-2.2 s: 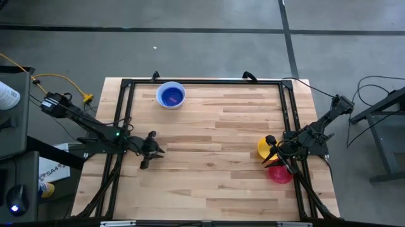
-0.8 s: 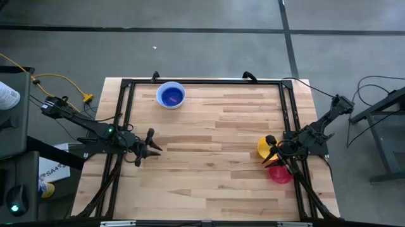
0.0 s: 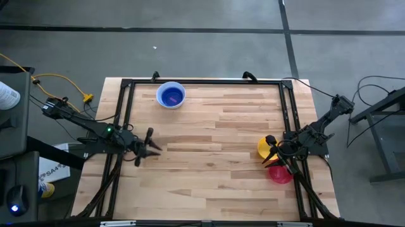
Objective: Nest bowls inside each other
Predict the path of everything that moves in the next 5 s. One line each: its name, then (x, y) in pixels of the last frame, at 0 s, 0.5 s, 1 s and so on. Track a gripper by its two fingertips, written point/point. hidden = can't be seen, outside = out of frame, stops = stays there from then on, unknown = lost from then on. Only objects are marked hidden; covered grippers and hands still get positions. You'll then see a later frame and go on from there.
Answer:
robot's right gripper: (265, 167)/(263, 164) (265, 167)/(263, 164) (265, 167)/(263, 164) (265, 167)/(263, 164) (265, 167)/(263, 164) (265, 166)/(263, 163) (265, 138)/(264, 134) (261, 134)/(261, 131) (262, 144)/(261, 141) (261, 149)/(260, 146) (264, 153)/(263, 150)

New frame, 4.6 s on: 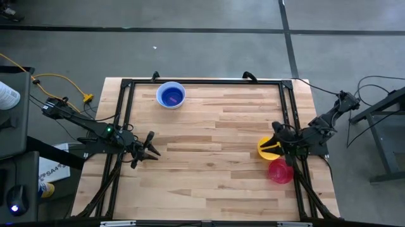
robot's right gripper: (262, 151)/(261, 148) (263, 151)/(262, 148) (264, 145)/(263, 142) (263, 145)/(263, 142) (271, 143)/(272, 141) (273, 141)/(275, 139) (270, 138)/(271, 135) (266, 140)/(266, 137) (259, 139)/(260, 136) stops

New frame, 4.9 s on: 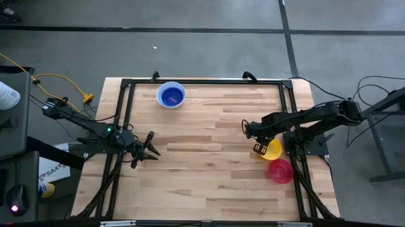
yellow bowl: (270, 148) (270, 148) (270, 148) (270, 148) (270, 148) (269, 148) (266, 149) (263, 149) (248, 145) (228, 143) (213, 135)
robot's right gripper: (260, 140)/(262, 138) (261, 142)/(262, 139) (258, 140)/(256, 138) (259, 145)/(257, 142) (258, 145)/(256, 143) (258, 146)/(255, 144) (256, 144)/(256, 143) (254, 142)/(254, 142) (243, 134)/(243, 134) (228, 131)/(228, 131) (212, 125)/(212, 125)

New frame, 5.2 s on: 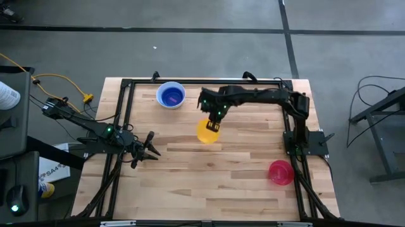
yellow bowl: (208, 131) (209, 121) (208, 121) (204, 123) (201, 125) (201, 126) (202, 127) (202, 129) (203, 133) (204, 136) (203, 138)
robot's left gripper: (160, 156)/(158, 160) (160, 156)/(158, 160) (160, 156)/(158, 160) (160, 156)/(158, 159) (158, 160)/(155, 164) (163, 147)/(163, 151) (169, 141)/(168, 145) (188, 138)/(187, 143) (195, 140)/(193, 143) (197, 140)/(195, 144) (196, 144)/(194, 147)
robot's right gripper: (211, 121)/(211, 121) (214, 113)/(214, 113) (212, 112)/(212, 112) (207, 113)/(207, 113) (205, 116)/(205, 116) (205, 117)/(205, 117) (205, 117)/(205, 117) (208, 120)/(208, 120) (208, 123)/(208, 123) (206, 128)/(206, 128) (206, 129)/(206, 129)

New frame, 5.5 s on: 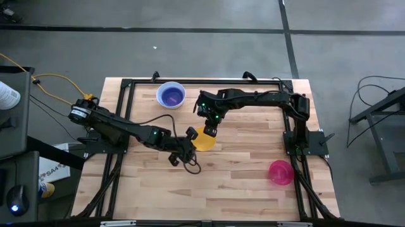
yellow bowl: (203, 139) (202, 139) (201, 138) (200, 138) (199, 136) (196, 129) (189, 111) (182, 99) (178, 97) (173, 95) (171, 94)
robot's left gripper: (197, 145)/(196, 146) (196, 146)/(196, 146) (195, 146)/(195, 146) (195, 145)/(195, 145) (194, 145)/(194, 145) (192, 141)/(192, 141) (188, 119)/(188, 119) (182, 106)/(182, 106) (172, 103)/(172, 103) stops
robot's right gripper: (205, 130)/(205, 130) (202, 130)/(202, 130) (199, 129)/(199, 129) (199, 131)/(199, 128) (197, 128)/(197, 123) (202, 113)/(203, 108) (209, 121)/(210, 115) (213, 131)/(214, 125) (211, 131)/(212, 126) stops

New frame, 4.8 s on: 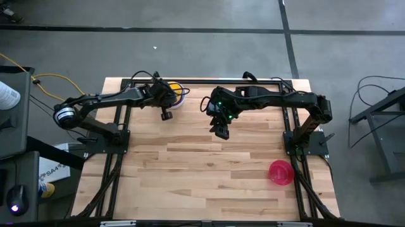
robot's left gripper: (173, 102)/(173, 102) (174, 103)/(175, 104) (173, 100)/(174, 104) (175, 97)/(176, 102) (187, 117)/(186, 122) (189, 132)/(188, 137) (189, 137)/(187, 143) stops
robot's right gripper: (210, 131)/(210, 125) (210, 133)/(210, 127) (210, 133)/(210, 127) (214, 131)/(215, 125) (232, 146)/(236, 140) (245, 160)/(251, 156) (256, 175)/(263, 173) (269, 182)/(276, 180) (269, 181)/(276, 179) stops

